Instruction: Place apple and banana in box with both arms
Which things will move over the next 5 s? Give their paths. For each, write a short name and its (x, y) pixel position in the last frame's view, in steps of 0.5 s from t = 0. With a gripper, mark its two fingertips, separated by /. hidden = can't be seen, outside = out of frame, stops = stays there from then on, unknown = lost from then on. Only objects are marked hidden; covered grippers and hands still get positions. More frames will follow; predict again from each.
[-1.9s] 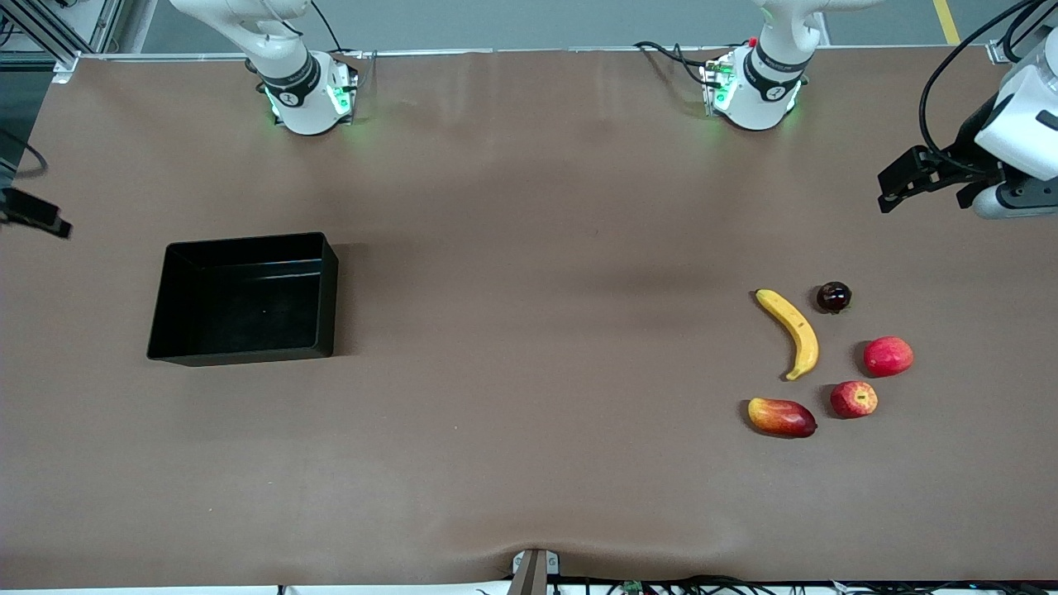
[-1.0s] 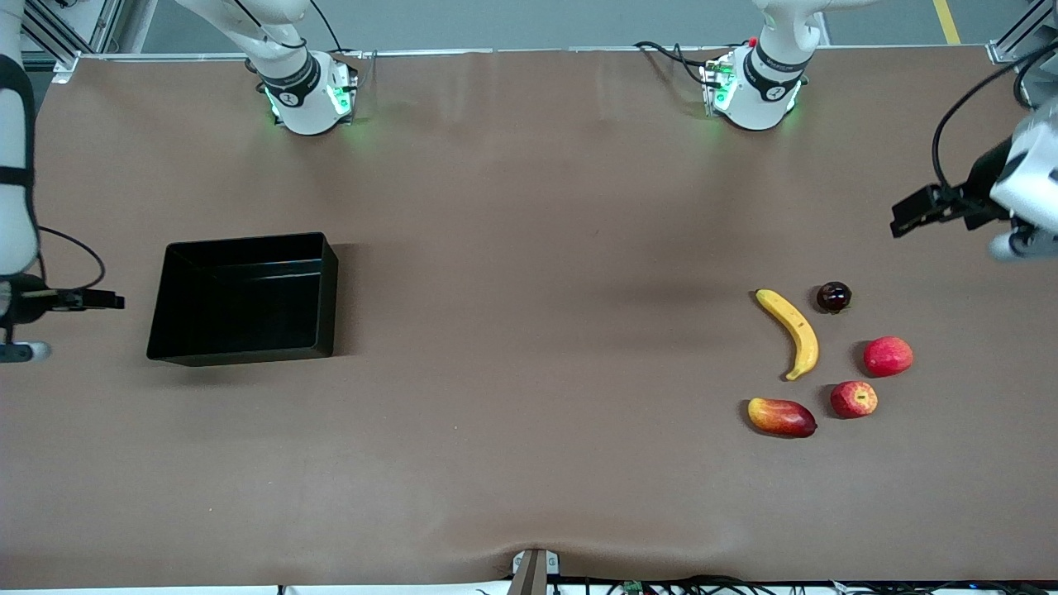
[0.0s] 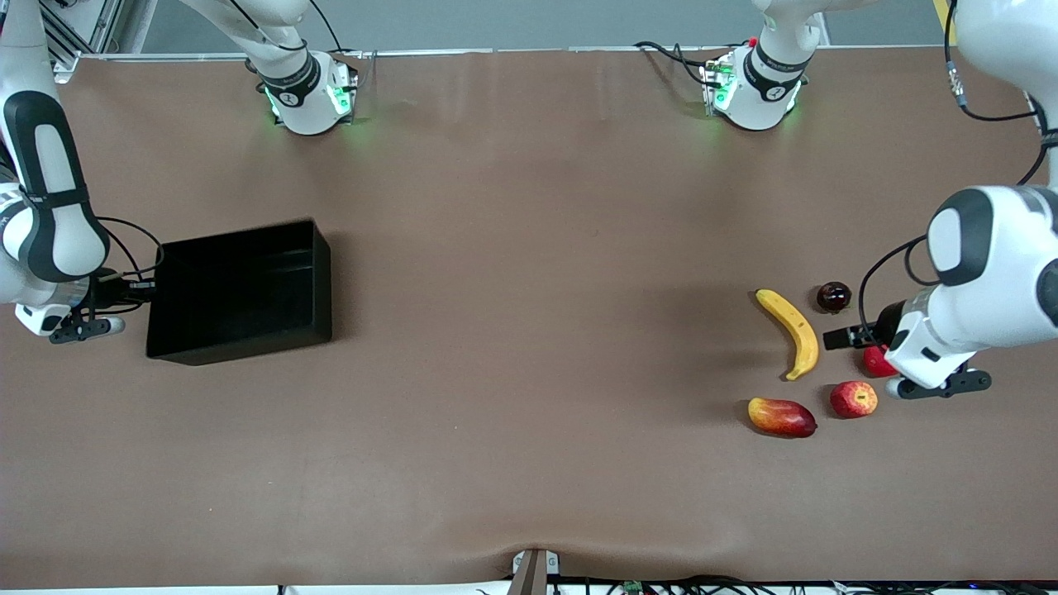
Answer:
black box: (240, 293) (275, 288) (311, 283) (432, 285) (528, 303) (583, 309) (595, 307) stops
red-yellow apple: (853, 398) (853, 398) (853, 398) (853, 398) (853, 398) (861, 399) (866, 394) (836, 354) (729, 317) hidden hidden
robot's left gripper: (828, 344)/(879, 337) (825, 369)/(874, 363) (853, 389)/(899, 380) (841, 395)/(886, 386) (840, 401)/(883, 392) (845, 401)/(875, 394) (847, 401)/(877, 394) (827, 353)/(863, 349) (706, 317)/(741, 309) (634, 297)/(665, 290) (616, 289)/(645, 283)
robot's right gripper: (164, 296)/(167, 296) (167, 292)/(169, 292) (229, 293)/(231, 292) (344, 287)/(346, 287) (442, 294)/(444, 294) (505, 291)/(507, 291) (515, 295)/(529, 296) (441, 317)/(490, 317) (324, 316)/(380, 322) (244, 274)/(299, 278) (134, 250)/(193, 247)

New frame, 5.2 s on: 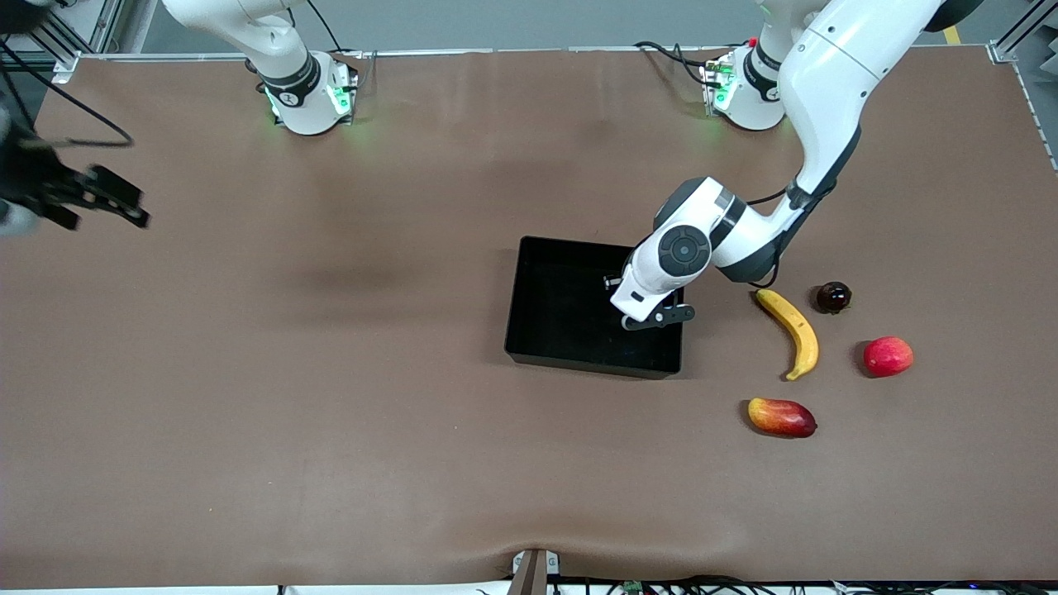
yellow banana: (793, 332) (793, 332) (793, 332) (793, 332) (793, 332) (794, 331) (792, 325) (724, 306) (643, 302) (575, 305) (576, 306)
robot's left gripper: (614, 287)/(643, 281) (627, 298)/(672, 288) (743, 318)/(795, 307) (790, 333)/(837, 325) (789, 332)/(825, 329) (790, 332)/(811, 331) (791, 330)/(808, 329) (731, 311)/(750, 308) (623, 299)/(642, 297) (569, 306)/(586, 302) (567, 303)/(583, 299)
robot's right gripper: (76, 222)/(141, 220) (18, 175)/(85, 173) (8, 189)/(79, 188) (7, 192)/(79, 192) (7, 191)/(80, 191) stops

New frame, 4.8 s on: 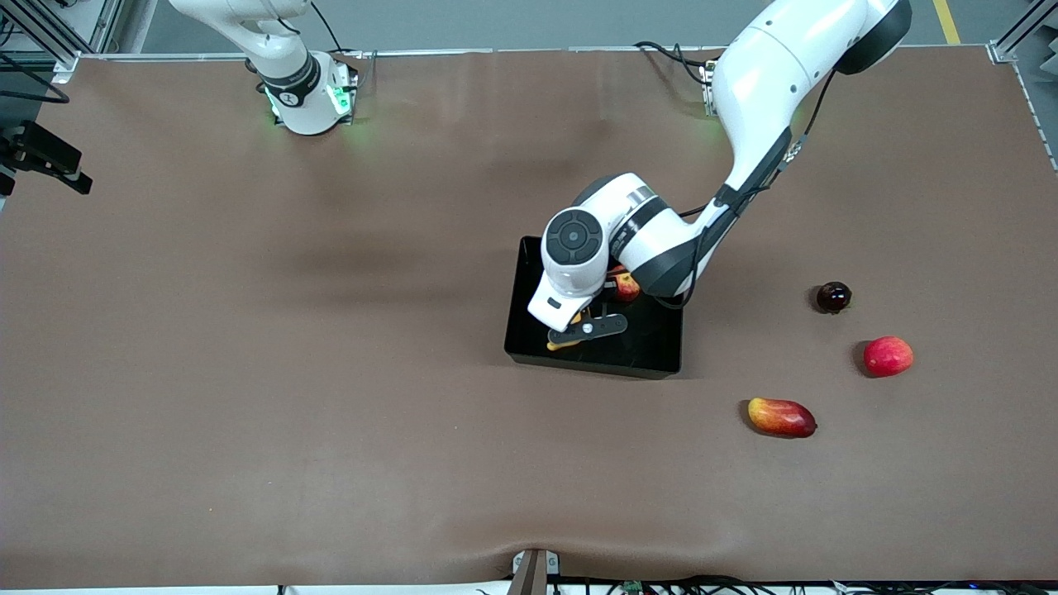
robot's left gripper: (569, 306)/(586, 302) (570, 302)/(585, 299) (573, 315)/(603, 310) (631, 340)/(682, 326) (761, 320)/(823, 299) (885, 279)/(954, 260) (917, 251)/(993, 236) (909, 234)/(983, 226) (899, 236)/(973, 229) (891, 241)/(964, 234) (892, 239)/(965, 233)

